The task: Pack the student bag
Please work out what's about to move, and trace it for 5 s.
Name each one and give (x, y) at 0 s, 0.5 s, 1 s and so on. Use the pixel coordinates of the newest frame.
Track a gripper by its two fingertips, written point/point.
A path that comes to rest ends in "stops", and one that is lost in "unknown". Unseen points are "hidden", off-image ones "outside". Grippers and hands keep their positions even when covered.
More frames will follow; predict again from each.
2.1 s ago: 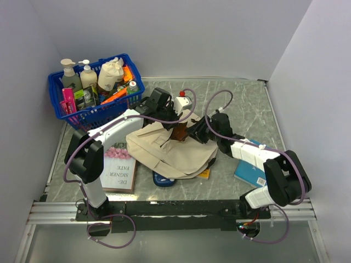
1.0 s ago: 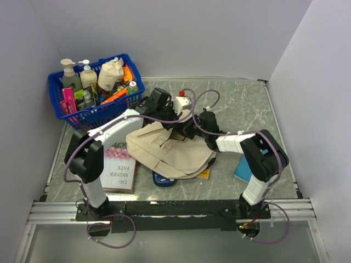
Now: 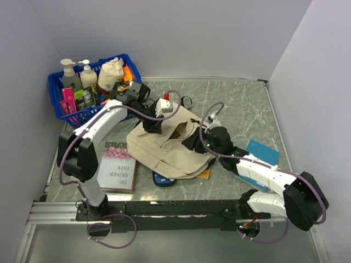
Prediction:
robot's left gripper: (162, 128)/(162, 134) (160, 144)/(159, 149) (164, 144)/(163, 149) (161, 145)/(159, 149) (165, 145)/(165, 145) (169, 129)/(169, 129) (167, 143)/(167, 146) (171, 145)/(171, 149) (172, 148)/(171, 152) (172, 149)/(171, 153) (172, 154)/(170, 157)
robot's right gripper: (182, 142)/(188, 143) (179, 146)/(185, 147) (182, 153)/(187, 153) (183, 154)/(188, 154) (184, 156)/(189, 156) (186, 158)/(189, 159) (184, 158)/(190, 158) (178, 144)/(185, 146) (174, 142)/(181, 145) (175, 143)/(180, 145) (179, 145)/(179, 145)

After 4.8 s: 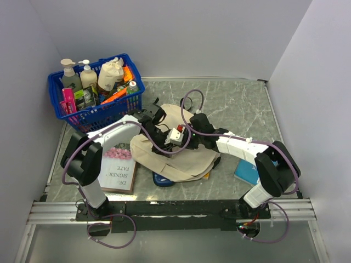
robot's left gripper: (172, 153)/(170, 157) (170, 143)/(169, 147) (172, 152)/(172, 155) (171, 157)/(171, 161) (172, 151)/(172, 151) (173, 144)/(173, 144) (172, 146)/(169, 156) (174, 144)/(171, 154) (173, 148)/(173, 148) (176, 143)/(176, 143) (177, 142)/(177, 142)
robot's right gripper: (177, 144)/(180, 145) (180, 147)/(180, 147) (182, 150)/(182, 150) (182, 151)/(182, 151) (182, 150)/(182, 150) (182, 150)/(182, 150) (182, 150)/(182, 150) (182, 151)/(182, 151) (182, 151)/(182, 151) (182, 151)/(188, 151) (172, 159)/(182, 156)

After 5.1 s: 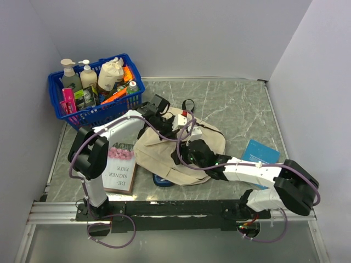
beige backpack: (179, 147) (179, 145) (179, 145) (179, 144) (179, 143) (182, 143) stops
robot's left gripper: (177, 140)/(177, 140) (176, 139)/(176, 139) (179, 140)/(179, 140) (178, 140)/(178, 140) (182, 137)/(182, 137) (185, 136)/(185, 136) (185, 137)/(185, 137) (184, 140)/(184, 140) (188, 136)/(188, 136) stops
robot's right gripper: (171, 155)/(181, 153) (176, 150)/(176, 150) (167, 154)/(177, 152) (171, 149)/(171, 149) (170, 153)/(170, 153) (169, 161)/(180, 157) (174, 155)/(185, 152) (177, 153)/(177, 153) (172, 161)/(172, 161) (170, 160)/(178, 155) (173, 164)/(184, 157)

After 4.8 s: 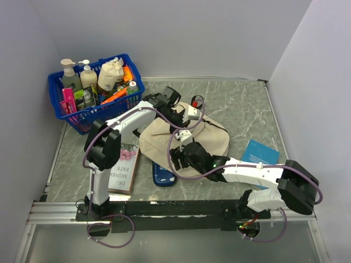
beige backpack: (184, 141) (184, 141) (181, 148) (179, 152) (178, 152) (178, 154) (179, 156) (180, 146) (180, 132) (173, 145) (168, 152)
white book with pink flowers: (118, 168) (118, 168) (118, 168) (118, 168) (117, 168) (117, 168) (117, 168) (117, 168) (116, 168) (106, 173) (101, 176)
robot's left gripper: (188, 137)/(188, 137) (186, 137)/(186, 137) (188, 136)/(188, 136) (194, 130)/(194, 130) (199, 112)/(201, 116) (187, 127)/(189, 132) (190, 137)/(192, 143) (193, 135)/(193, 135) (186, 128)/(186, 128) (179, 138)/(179, 138) (179, 142)/(179, 142)
robot's right gripper: (172, 158)/(184, 150) (176, 168)/(181, 165) (171, 171)/(171, 171) (169, 174)/(169, 174) (168, 175)/(168, 175) (182, 145)/(196, 139) (199, 135)/(212, 135) (205, 134)/(217, 136) (201, 147)/(206, 148) (208, 128)/(215, 128) (201, 140)/(208, 139)

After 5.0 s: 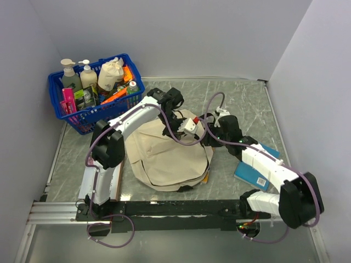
beige backpack: (168, 152) (168, 152) (168, 152) (168, 152) (168, 152) (168, 152) (168, 152) (168, 152) (169, 153) (171, 154) (176, 151)
robot's left gripper: (179, 142)/(179, 142) (179, 143)/(179, 143) (179, 143)/(179, 143) (180, 143)/(180, 143) (180, 144)/(180, 144) (180, 145)/(180, 145) (180, 145)/(180, 145) (180, 145)/(180, 145) (180, 144)/(180, 144) (181, 144)/(181, 144) (188, 136)/(188, 136)
robot's right gripper: (202, 140)/(209, 140) (193, 135)/(200, 134) (195, 136)/(199, 135) (198, 139)/(208, 138) (207, 137)/(216, 137) (209, 133)/(217, 134) (197, 143)/(201, 143) (198, 144)/(203, 143) (201, 144)/(201, 144) (205, 146)/(205, 146) (208, 149)/(208, 149)

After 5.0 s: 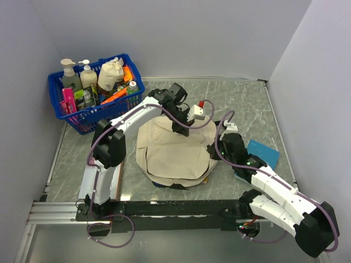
beige backpack: (176, 151) (176, 151) (176, 151) (177, 150) (179, 149) (180, 147) (180, 146) (181, 146) (181, 145) (183, 140) (181, 133)
robot's left gripper: (188, 135)/(188, 136) (198, 118)/(194, 131) (208, 132)/(199, 146) (211, 139)/(204, 149) (210, 142)/(210, 142) (204, 130)/(204, 130) (197, 120)/(195, 126) (216, 143)/(206, 153) (216, 150)/(216, 151) (217, 133)/(217, 133) (215, 118)/(215, 118)
robot's right gripper: (208, 149)/(208, 149) (207, 148)/(207, 148) (206, 147)/(206, 147) (205, 148)/(205, 148) (209, 150)/(209, 150) (217, 154)/(217, 154) (217, 156)/(217, 156) (216, 153)/(216, 153) (214, 152)/(214, 152) (219, 153)/(219, 153) (208, 154)/(208, 154)

